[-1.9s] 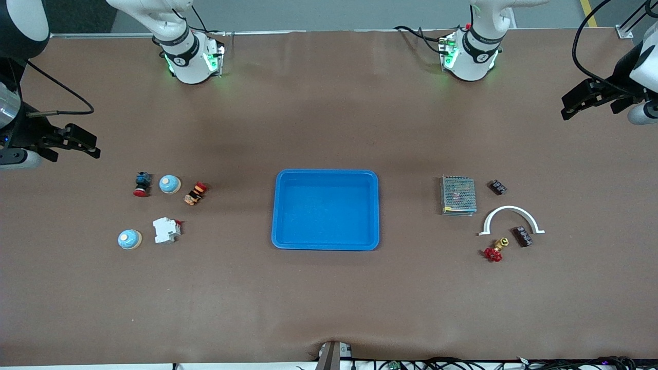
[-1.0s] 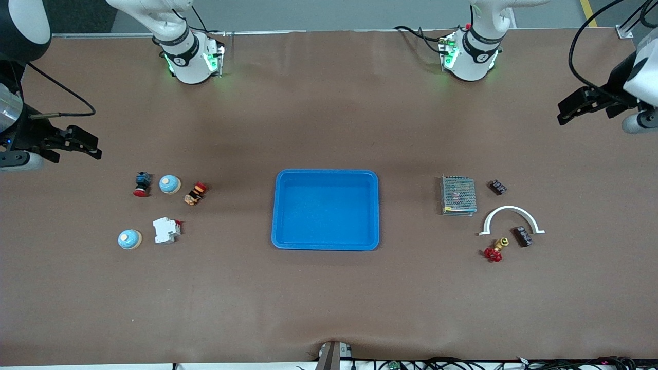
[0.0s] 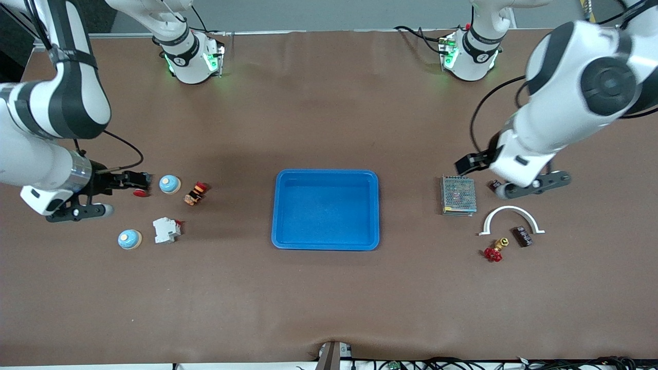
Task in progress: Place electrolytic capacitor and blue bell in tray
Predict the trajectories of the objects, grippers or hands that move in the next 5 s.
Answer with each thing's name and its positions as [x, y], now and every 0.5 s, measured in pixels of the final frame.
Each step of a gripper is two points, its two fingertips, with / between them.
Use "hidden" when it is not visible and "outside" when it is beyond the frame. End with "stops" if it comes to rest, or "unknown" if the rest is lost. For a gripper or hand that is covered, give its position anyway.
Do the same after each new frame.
black electrolytic capacitor: [498, 187] hidden hidden hidden [498, 187] [498, 187] [498, 187] [496, 187] [473, 188] [421, 190] [366, 191]
robot's left gripper: [460, 173]/[495, 164] [435, 188]/[466, 178] [477, 198]/[506, 185] [501, 200]/[526, 185] [500, 191]/[522, 175] [498, 193]/[516, 179] [496, 194]/[504, 188] [499, 197]/[507, 191] [476, 199]/[483, 192] [419, 200]/[426, 193] [364, 200]/[370, 192]
robot's right gripper: [113, 192]/[146, 187] [127, 208]/[158, 200] [126, 216]/[154, 202] [133, 213]/[157, 198] [143, 206]/[167, 191] [146, 193]/[169, 178] [151, 191]/[174, 176] [154, 191]/[176, 176] stops

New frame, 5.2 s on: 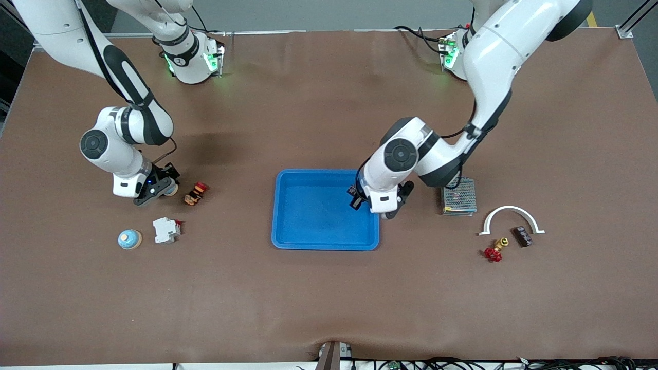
blue bell: [169, 186] [168, 188] [171, 189] [200, 187] [255, 184] [290, 184] [300, 187] [304, 190] stops
robot's left gripper: [355, 200]/[361, 192] [355, 200]/[360, 192] [355, 213]/[367, 193] [407, 239]/[421, 213] [475, 252]/[489, 226] [531, 249]/[545, 225] [518, 249]/[530, 229] [514, 243]/[525, 229] [517, 242]/[523, 234] [521, 248]/[527, 240] [519, 251]/[525, 244]
robot's right gripper: [160, 193]/[175, 182] [162, 195]/[177, 185] [157, 194]/[173, 183] [192, 185]/[212, 178] [250, 176]/[270, 173] [274, 185]/[293, 183] [286, 186]/[304, 184] [290, 192]/[307, 190] [291, 193]/[308, 191] [289, 192]/[312, 190] [292, 180]/[319, 177]

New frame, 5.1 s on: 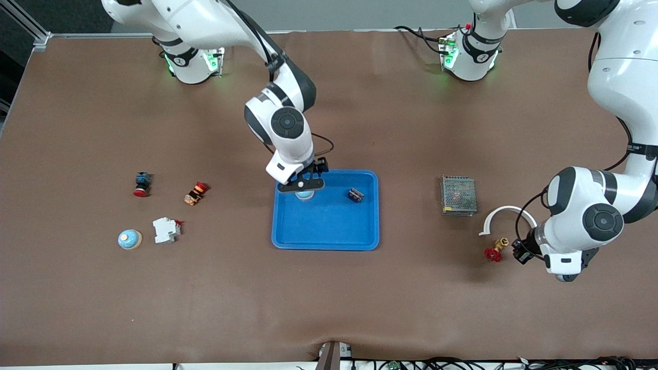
black electrolytic capacitor: [520, 248] [490, 248] [442, 243] [392, 238] [361, 232] [355, 229] stops
robot's left gripper: [518, 252]/[524, 244] [489, 253]/[496, 246] [430, 242]/[437, 234] [387, 239]/[394, 232] [356, 240]/[361, 232] [349, 232]/[353, 225] [356, 246]/[369, 225] [404, 252]/[429, 233] [482, 242]/[516, 228] [545, 224]/[584, 214] [568, 176]/[612, 169]
robot's right gripper: [291, 178]/[318, 174] [261, 157]/[292, 152] [200, 185]/[232, 171] [163, 201]/[192, 182] [135, 224]/[159, 201] [125, 243]/[144, 217] [121, 247]/[138, 222] [120, 248]/[135, 223] [123, 246]/[138, 222] stops

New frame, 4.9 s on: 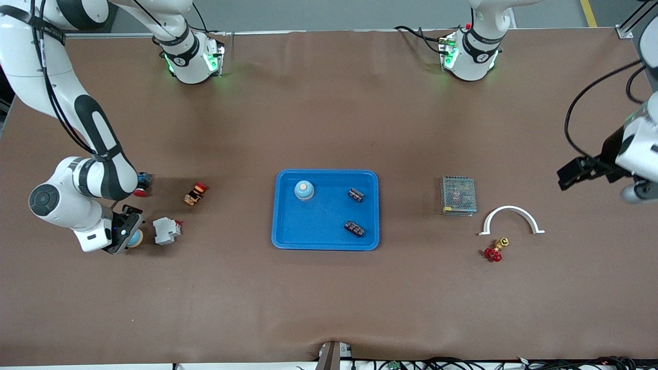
blue bell: [132, 237] [133, 236] [139, 236] [160, 231] [202, 221] [243, 214] [282, 215] [296, 217] stops
robot's left gripper: [563, 186]/[607, 179] [575, 147]/[619, 140] [557, 141]/[600, 136] [549, 136]/[593, 133] [528, 135]/[571, 134] [544, 119]/[590, 117] [552, 115]/[598, 112] stops
robot's right gripper: [125, 246]/[140, 222] [127, 244]/[138, 228] [132, 245]/[143, 229] [135, 243]/[148, 227] [173, 232]/[191, 218] [240, 214]/[260, 206] [275, 214]/[294, 209] [279, 219]/[298, 214] [288, 220]/[306, 214] stops

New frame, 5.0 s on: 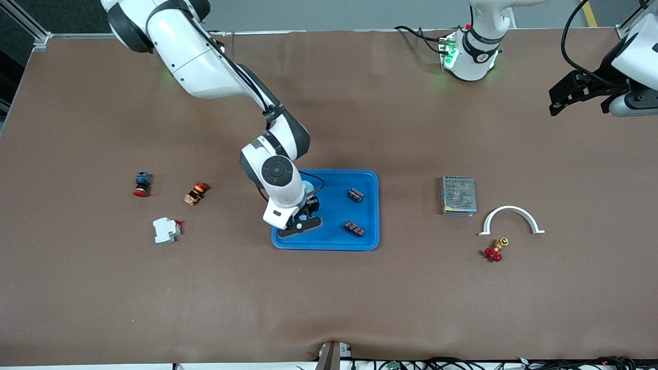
robot's right gripper: [291, 220]/[309, 215] [292, 220]/[310, 214] [289, 223]/[315, 214] [279, 205]/[307, 196] [251, 162]/[284, 152] [189, 111]/[230, 106] [74, 112]/[120, 108] [20, 146]/[65, 143] [31, 154]/[74, 156] [41, 137]/[83, 138] [43, 137]/[84, 138]

